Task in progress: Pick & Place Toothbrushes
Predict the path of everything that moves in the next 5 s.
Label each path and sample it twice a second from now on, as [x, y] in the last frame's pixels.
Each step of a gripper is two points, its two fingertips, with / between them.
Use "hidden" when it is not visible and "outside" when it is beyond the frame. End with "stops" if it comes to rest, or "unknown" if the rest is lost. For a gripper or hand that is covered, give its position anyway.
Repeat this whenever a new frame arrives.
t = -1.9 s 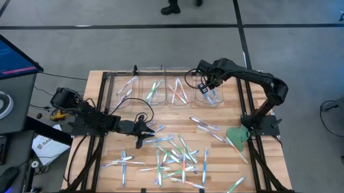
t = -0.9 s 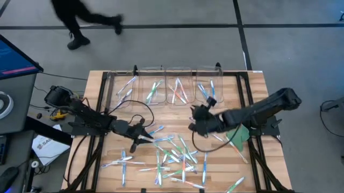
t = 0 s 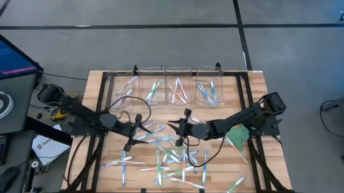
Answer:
purple toothbrush: [141, 128] [141, 128] [141, 128] [141, 128] [141, 128] [141, 129] [132, 114] [123, 100] [113, 87] [115, 88] [117, 90]
robot's left gripper: [152, 134]/[149, 143] [152, 126]/[151, 133] [142, 132]/[142, 138] [136, 126]/[137, 132] [134, 129]/[135, 134] [134, 131]/[134, 132] [139, 129]/[139, 129] [128, 106]/[128, 106] [110, 93]/[110, 93] [113, 93]/[113, 93] [114, 95]/[114, 95]
robot's right gripper: [167, 124]/[168, 122] [167, 126]/[168, 124] [170, 134]/[170, 132] stops

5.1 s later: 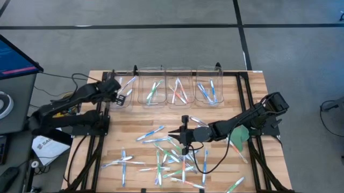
green toothbrush: [167, 153] [167, 153] [167, 153] [167, 153] [167, 153] [167, 153] [167, 153] [167, 152] [166, 138] [160, 97] [158, 78]
robot's left gripper: [114, 96]/[114, 96] [114, 96]/[117, 98] [133, 99]/[135, 102] [154, 134]/[153, 139] [158, 144]/[156, 149] [158, 147]/[156, 151] [160, 147]/[157, 151] [159, 146]/[158, 148] [160, 136]/[160, 136] [149, 94]/[149, 94] [149, 84]/[149, 84]
robot's right gripper: [168, 135]/[168, 133] [169, 135]/[169, 133] [174, 130]/[174, 129] [183, 129]/[183, 127] [182, 127]/[183, 125] [182, 126]/[182, 125] [179, 132]/[180, 130] stops

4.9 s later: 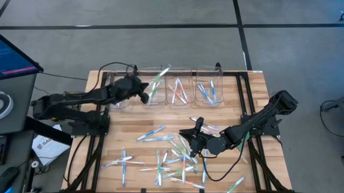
green toothbrush: [159, 77] [156, 81] [154, 86] [152, 89] stops
robot's left gripper: [148, 84]/[148, 84] [147, 87]/[147, 87] [147, 90]/[148, 91] [150, 90]/[151, 92] [154, 107]/[155, 111] [157, 112]/[158, 115] [157, 114]/[158, 117] [157, 117]/[157, 121] [156, 117]/[157, 121] [154, 119]/[155, 122] [154, 119]/[154, 122]
robot's right gripper: [179, 133]/[180, 131] [179, 133]/[180, 131] [180, 133]/[180, 131] [184, 124]/[185, 123] [189, 121]/[190, 119] [190, 118]/[191, 116] [192, 132]/[193, 124] [216, 135]/[220, 126] [225, 145]/[230, 137] [229, 145]/[235, 139] [227, 146]/[232, 140]

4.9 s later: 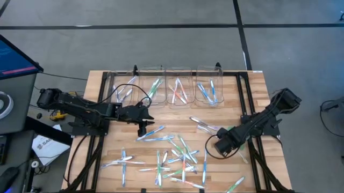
orange toothbrush: [237, 150] [236, 150] [235, 143] [234, 143] [209, 132] [194, 113] [179, 93] [175, 90] stops
robot's right gripper: [227, 146]/[233, 140] [226, 144]/[228, 140] [227, 138]/[228, 137] [225, 137]/[225, 136] [202, 124]/[202, 124] [182, 92]/[182, 91] [175, 84]/[176, 83] [175, 83]/[176, 80] [177, 89]/[180, 82] [209, 134]/[215, 127] [210, 161]/[216, 154]

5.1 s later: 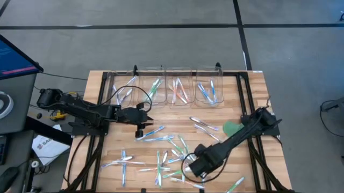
blue toothbrush: [205, 167] [205, 167] [205, 167] [208, 159] [212, 150] [214, 136] [211, 104] [208, 80] [205, 84] stops
robot's right gripper: [207, 165]/[213, 158] [198, 161]/[206, 156] [205, 162]/[213, 158] [207, 164]/[209, 162] [215, 157]/[215, 156] [208, 120]/[208, 120] [206, 74]/[206, 74] [205, 75]/[205, 75] [203, 78]/[206, 76] [198, 97]/[204, 92] [205, 128]/[208, 121]

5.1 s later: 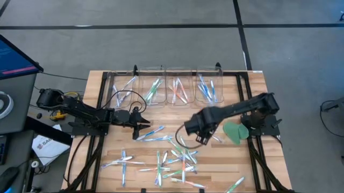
purple toothbrush: [209, 133] [209, 133] [208, 134] [205, 134] [193, 132] [166, 129] [159, 130] [158, 130] [157, 129] [156, 125] [151, 116]
robot's left gripper: [150, 123]/[150, 126] [150, 123]/[150, 126] [150, 123]/[150, 126] [150, 123]/[150, 126] [150, 123]/[151, 126] [154, 122]/[153, 125] [152, 124]/[152, 128] [153, 121]/[151, 130] [154, 118]/[152, 130] [155, 120]/[153, 129] [154, 124]/[154, 124]
robot's right gripper: [207, 131]/[210, 125] [209, 137]/[211, 132] [208, 138]/[210, 134] [205, 136]/[207, 133] [194, 133]/[194, 133] [168, 131]/[168, 131] [159, 131]/[159, 131] [159, 131]/[159, 131] [158, 130]/[158, 129] [158, 127]/[158, 127] [160, 134]/[161, 126]

